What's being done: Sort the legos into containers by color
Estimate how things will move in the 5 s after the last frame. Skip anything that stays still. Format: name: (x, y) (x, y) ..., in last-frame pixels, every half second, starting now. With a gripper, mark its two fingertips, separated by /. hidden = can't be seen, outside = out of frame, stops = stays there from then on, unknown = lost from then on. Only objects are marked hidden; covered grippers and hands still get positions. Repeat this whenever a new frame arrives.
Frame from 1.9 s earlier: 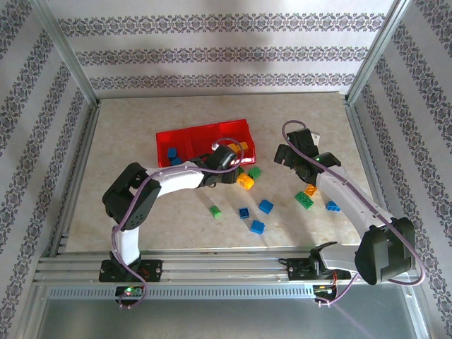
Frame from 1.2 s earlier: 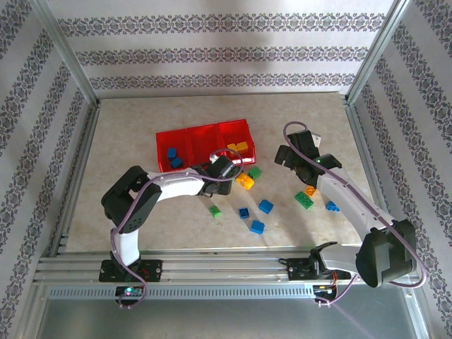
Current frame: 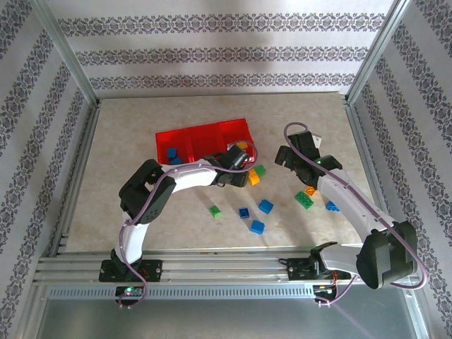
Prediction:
robot's left gripper: (229, 174)/(242, 179) (230, 174)/(239, 177) (228, 179)/(234, 182) (219, 164)/(225, 165) (203, 143)/(210, 143) (200, 145)/(207, 146) (199, 147)/(209, 148) (195, 144)/(211, 144) (189, 145)/(213, 144) stops
robot's right gripper: (285, 155)/(310, 165) (284, 155)/(309, 164) (284, 157)/(309, 166) (283, 161)/(308, 170) (277, 166)/(301, 174) (273, 168)/(294, 175) (268, 168)/(285, 174) (257, 165)/(275, 169) (254, 166)/(272, 171) (250, 170)/(268, 174) (253, 171)/(268, 173)

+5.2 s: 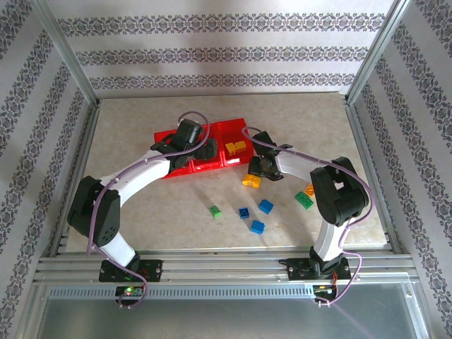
robot's left gripper: (186, 147)/(211, 147) (182, 148)/(206, 147) (175, 152)/(200, 151) (164, 158)/(189, 154) (155, 163)/(180, 158) (155, 163)/(180, 158) (157, 163)/(182, 159) (183, 161)/(208, 163) (222, 185)/(237, 201) (235, 195)/(242, 215) (239, 204)/(242, 225)
robot's right gripper: (255, 170)/(268, 173) (259, 170)/(266, 172) (253, 161)/(259, 162) (216, 147)/(223, 147) (201, 148)/(207, 147) (199, 151)/(209, 149) (202, 143)/(213, 141) (237, 153)/(259, 152) (271, 156)/(297, 162) (281, 158)/(306, 167) (283, 157)/(308, 167)

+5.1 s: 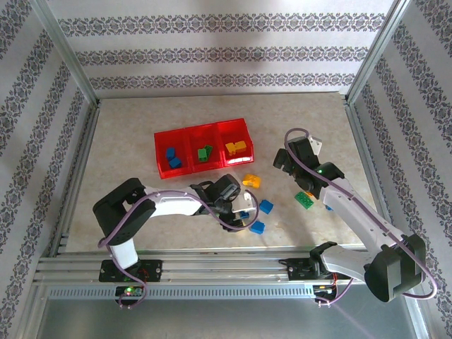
robot's left gripper: (239, 205)/(243, 225) (244, 205)/(247, 219) (243, 207)/(246, 214) (229, 172)/(234, 177) (184, 151)/(192, 151) (170, 146)/(177, 146) (170, 148)/(178, 147) (167, 148)/(180, 146) (159, 145)/(182, 140) (157, 147)/(181, 141) (159, 149)/(182, 143)
robot's right gripper: (283, 157)/(308, 167) (283, 158)/(308, 168) (282, 160)/(307, 170) (281, 161)/(306, 171) (272, 166)/(298, 175) (263, 178)/(289, 184) (255, 192)/(279, 195) (254, 197)/(277, 199) (256, 204)/(278, 207) (253, 208)/(273, 211) (247, 201)/(264, 204)

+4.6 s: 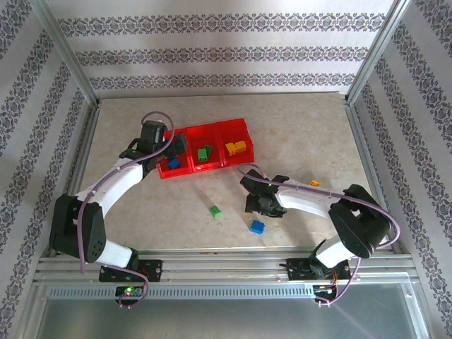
blue square lego brick: hidden (258, 204) (257, 203) hidden hidden hidden hidden hidden (170, 159) stops
robot's left gripper: (157, 147)/(181, 142) (159, 149)/(182, 144) (159, 149)/(182, 143) (158, 149)/(181, 144) (158, 149)/(181, 143) (143, 150)/(167, 143) (132, 166)/(156, 156) (131, 169)/(154, 158) (131, 169)/(155, 159) (135, 169)/(159, 160) (161, 168)/(185, 166)
robot's right gripper: (253, 208)/(272, 211) (248, 202)/(264, 204) (251, 204)/(262, 204) (248, 199)/(258, 199) (248, 197)/(258, 198) (213, 169)/(223, 168) (183, 151)/(192, 148) (167, 146)/(175, 143) (164, 150)/(178, 145) (174, 140)/(190, 134) (222, 151)/(247, 150)

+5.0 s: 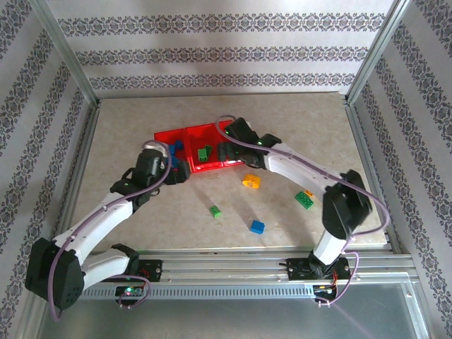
robot's left gripper: (162, 169)/(186, 167) (200, 189)/(218, 205) (205, 203)/(218, 219) (207, 204)/(217, 216) (211, 208)/(215, 213) (211, 191)/(216, 195) (201, 142)/(208, 144) (200, 135)/(207, 136) (196, 137)/(206, 139) (190, 135)/(205, 137) (178, 134)/(203, 136)
robot's right gripper: (223, 152)/(248, 150) (271, 163)/(296, 171) (280, 165)/(304, 175) (280, 167)/(305, 177) (280, 167)/(305, 178) (280, 168)/(304, 178) (272, 173)/(296, 181) (252, 176)/(277, 180) (244, 180)/(268, 181) (241, 179)/(265, 179) (239, 180)/(259, 178)

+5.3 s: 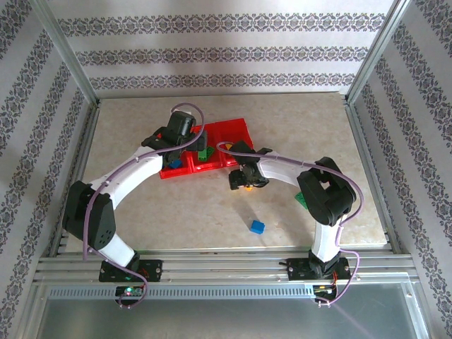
yellow-orange lego brick: (247, 184) hidden hidden hidden hidden hidden (228, 138) stops
robot's left gripper: (174, 135)/(200, 137) (174, 135)/(199, 136) (168, 136)/(194, 136) (165, 135)/(191, 135) (164, 137)/(191, 136) (164, 136)/(190, 136) (167, 137)/(193, 138) (182, 144)/(206, 148) (228, 173)/(242, 193) (245, 193)/(248, 218) (250, 204)/(249, 229)
robot's right gripper: (236, 185)/(254, 182) (238, 186)/(248, 185) (238, 171)/(244, 170) (237, 140)/(244, 139) (233, 135)/(241, 134) (232, 134)/(242, 131) (246, 136)/(260, 135) (275, 160)/(296, 164) (286, 169)/(311, 178) (290, 171)/(315, 182) (291, 173)/(316, 184)

